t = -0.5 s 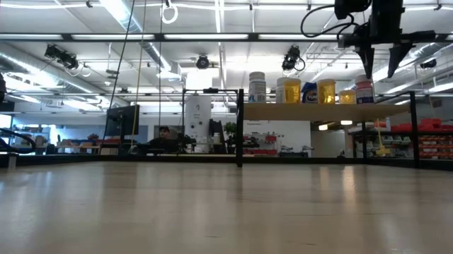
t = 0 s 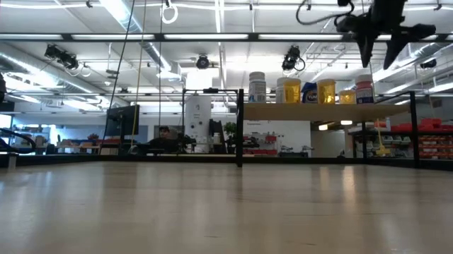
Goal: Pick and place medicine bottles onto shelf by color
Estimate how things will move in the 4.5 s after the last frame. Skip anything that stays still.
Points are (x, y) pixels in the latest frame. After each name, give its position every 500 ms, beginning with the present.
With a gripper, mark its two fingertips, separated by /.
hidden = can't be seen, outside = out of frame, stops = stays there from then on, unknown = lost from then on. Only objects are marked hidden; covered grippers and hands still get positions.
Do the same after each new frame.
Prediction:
robot's left gripper: outside outside (188, 32)/(188, 32) (165, 56)/(165, 56) (153, 52)/(153, 52) (142, 61)/(142, 61) stops
robot's right gripper: (366, 69)/(385, 71) (351, 26)/(360, 36) (348, 41)/(348, 42) (359, 65)/(359, 65) (352, 53)/(352, 53) (354, 52)/(354, 53) (358, 21)/(358, 22) outside outside outside

